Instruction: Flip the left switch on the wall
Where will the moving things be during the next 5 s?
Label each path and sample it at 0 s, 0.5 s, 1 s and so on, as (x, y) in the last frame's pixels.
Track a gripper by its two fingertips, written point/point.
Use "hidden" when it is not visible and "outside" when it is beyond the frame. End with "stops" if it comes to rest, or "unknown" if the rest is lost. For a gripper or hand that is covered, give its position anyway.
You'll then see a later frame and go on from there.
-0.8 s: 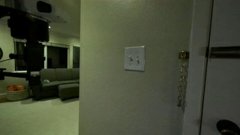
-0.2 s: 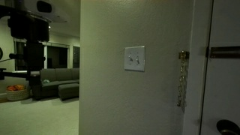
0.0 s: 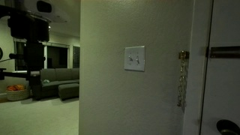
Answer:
gripper: (36, 85)/(33, 78) (36, 85)/(33, 79) (57, 80)/(49, 76) (83, 73)/(74, 71) (88, 72)/(78, 70) (92, 71)/(83, 70) (108, 62)/(97, 62) (117, 56)/(110, 56) (123, 54)/(120, 54) (127, 55)/(126, 55) (129, 55)/(128, 55)

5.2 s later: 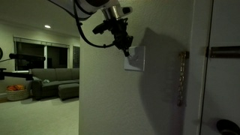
gripper: (128, 56)/(128, 56) (127, 56)/(126, 56) (127, 60)/(127, 60) (127, 65)/(126, 65) (124, 49)/(123, 49) (125, 52)/(124, 52) (127, 57)/(126, 57) (129, 54)/(128, 54) (130, 57)/(129, 57) (129, 59)/(128, 59) (128, 62)/(127, 63)

